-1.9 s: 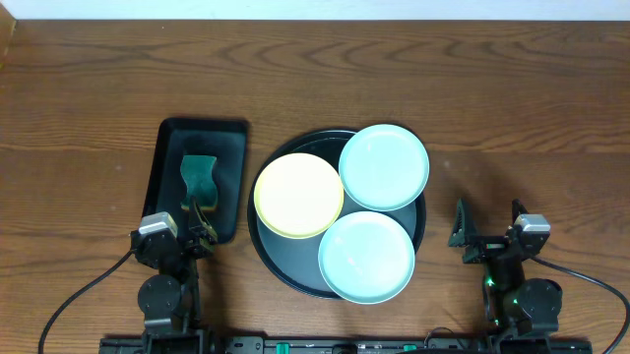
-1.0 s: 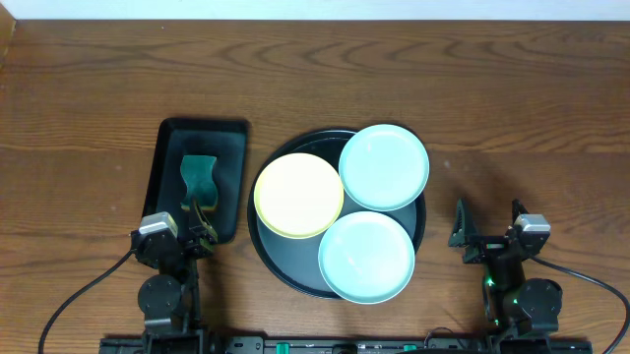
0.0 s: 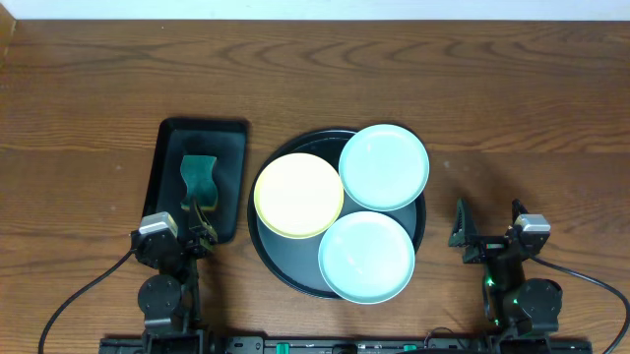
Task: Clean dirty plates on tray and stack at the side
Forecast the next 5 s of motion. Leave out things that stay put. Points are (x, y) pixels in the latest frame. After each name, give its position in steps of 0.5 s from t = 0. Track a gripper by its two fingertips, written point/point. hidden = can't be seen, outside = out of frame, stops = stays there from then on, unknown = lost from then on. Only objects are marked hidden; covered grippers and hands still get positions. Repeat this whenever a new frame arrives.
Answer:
robot's left gripper: (156, 206)/(195, 198) (156, 206)/(195, 198) (157, 203)/(196, 196) (149, 164)/(193, 159) (158, 143)/(201, 137) (172, 151)/(210, 145) (174, 154)/(211, 147) (164, 164)/(199, 154) (166, 159)/(196, 151) (166, 159)/(196, 151) (180, 174)/(206, 167)
robot's right gripper: (462, 201)/(512, 201) (462, 201)/(512, 201) (465, 196)/(517, 194) (466, 147)/(522, 143) (415, 121)/(457, 118) (327, 165)/(364, 166) (329, 191)/(348, 194) (331, 200)/(344, 202) (335, 200)/(341, 201) (337, 197)/(337, 197) (337, 195)/(337, 195)

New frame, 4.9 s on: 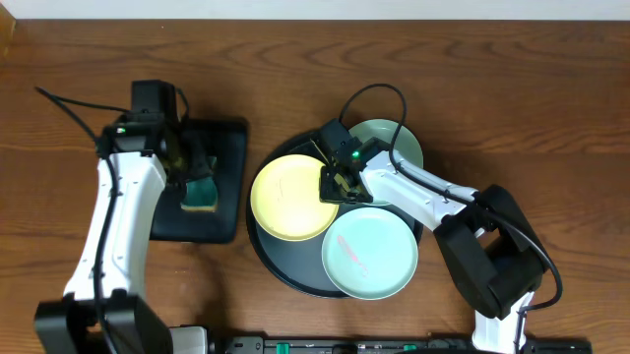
mint green plate: (370, 253) (371, 252) (371, 251) (366, 253) (364, 254) (364, 254) (365, 253) (365, 253) (360, 255) (349, 256) (347, 257)
green and yellow sponge: (199, 183) (199, 183) (199, 183) (200, 186) (197, 175) (202, 173) (235, 184) (268, 195) (283, 198) (273, 193) (283, 186)
round black tray: (335, 212) (334, 212) (334, 211) (332, 212) (331, 212) (331, 212) (331, 212) (331, 212) (328, 212) (323, 210) (322, 210)
robot's left gripper: (176, 172)/(204, 164) (194, 185)/(210, 182) (195, 183)/(207, 181) (201, 183)/(204, 183) (196, 173)/(198, 172) (200, 171)/(202, 170) (246, 177)/(249, 177) (272, 197)/(275, 197) (292, 203)/(294, 203) (271, 196)/(273, 195) (295, 188)/(297, 187)

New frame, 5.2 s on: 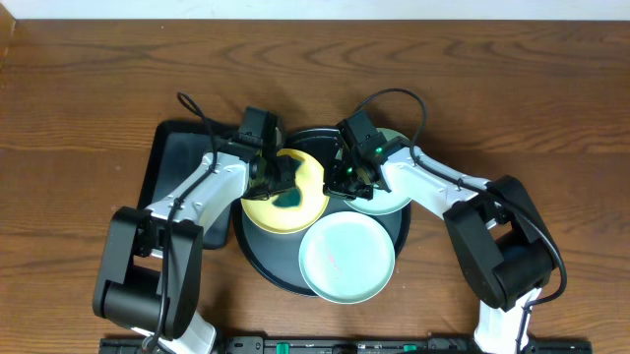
yellow plate: (285, 191) (285, 196) (285, 193) (285, 193) (285, 195) (285, 193) (285, 195) (285, 189) (290, 170) (300, 149) (308, 135)
green and yellow sponge: (286, 183) (269, 194) (285, 189) (281, 190) (287, 194) (284, 179) (242, 164) (209, 155) (197, 156) stops
robot's left gripper: (287, 184)/(289, 184) (266, 197)/(268, 197) (288, 191)/(290, 190) (275, 187)/(277, 187) (296, 200)/(298, 200) (283, 182)/(285, 182) (251, 163)/(253, 163) (197, 148)/(199, 147) stops
robot's right gripper: (327, 192)/(327, 192) (326, 192)/(326, 192) (327, 193)/(327, 193) (327, 193)/(327, 193) (327, 193)/(327, 193) (327, 193)/(327, 193) (327, 193)/(327, 193) (328, 196)/(328, 196) (337, 160)/(337, 160) (343, 144)/(343, 144) (352, 124)/(352, 124)

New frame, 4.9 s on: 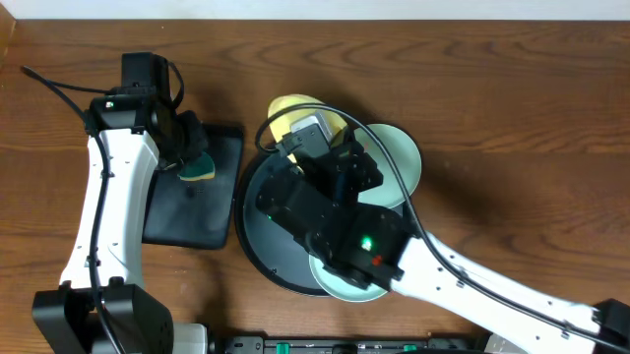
yellow plate: (308, 133) (310, 142) (311, 152) (334, 151) (427, 162) (497, 175) (478, 191) (468, 193) stops
robot's right gripper: (348, 129)/(348, 129) (359, 104)/(359, 104) (356, 133)/(356, 133) (375, 122)/(375, 122) (536, 149)/(536, 149) (543, 193)/(543, 193) (520, 206)/(520, 206) (503, 199)/(512, 204) (442, 157)/(458, 159) (396, 195)/(411, 193) (387, 234)/(394, 231)

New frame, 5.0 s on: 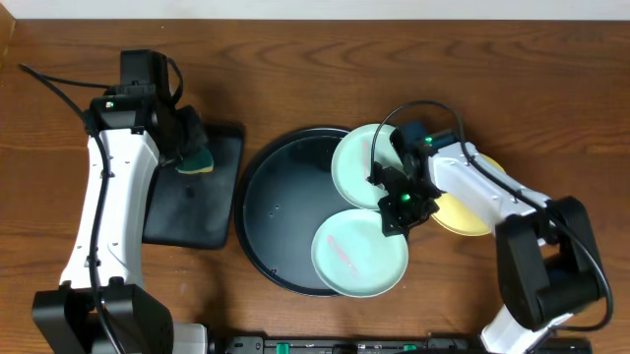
mint green plate: (359, 253) (364, 252) (365, 252) (365, 252) (359, 250) (319, 215) (292, 195) (289, 201) (287, 205) stops
green and yellow sponge: (195, 149) (195, 149) (195, 148) (195, 148) (195, 148) (195, 148) (214, 158) (245, 174) (267, 187) (278, 196) (278, 199)
robot's left gripper: (190, 142)/(192, 141) (190, 141)/(192, 140) (190, 141)/(192, 140) (190, 141)/(192, 140) (190, 141)/(192, 140) (190, 141)/(192, 140) (196, 144)/(198, 143) (251, 154)/(253, 154) (267, 187)/(269, 187) (295, 202)/(297, 203) (269, 197)/(271, 196)
robot's right gripper: (387, 234)/(394, 231) (390, 233)/(397, 229) (398, 208)/(405, 204) (394, 223)/(401, 219) (398, 228)/(398, 228) (344, 192)/(344, 192) (331, 200)/(331, 200) stops

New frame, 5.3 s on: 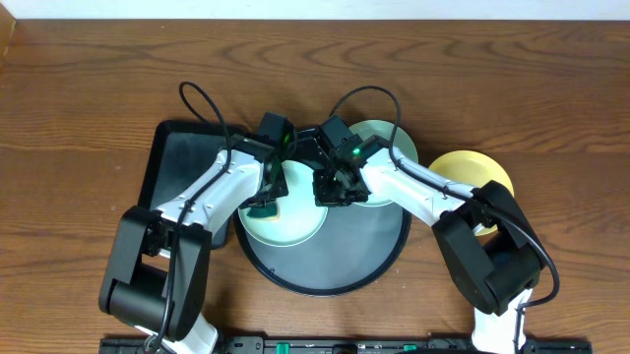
mint green plate: (283, 204) (284, 205) (284, 206) (284, 205) (283, 202) (283, 202) (291, 188) (299, 175) (307, 162) (311, 180) (315, 199)
green and yellow sponge: (265, 196) (264, 199) (263, 201) (269, 199) (279, 193) (251, 168) (229, 167) (207, 167) (185, 166) stops
robot's left gripper: (260, 195)/(262, 195) (289, 200)/(292, 200) (267, 190)/(269, 190) (282, 211)/(285, 211) (276, 194)/(278, 193) (249, 166)/(251, 166) (186, 161)/(188, 160) (177, 160)/(180, 159) stops
robot's right gripper: (326, 200)/(326, 200) (327, 200)/(327, 200) (326, 200)/(326, 200) (326, 201)/(326, 201) (327, 201)/(327, 201) (327, 201)/(327, 201) (332, 181)/(332, 181) (342, 160)/(342, 160) (333, 148)/(333, 148) (333, 139)/(333, 139) (338, 170)/(338, 170)

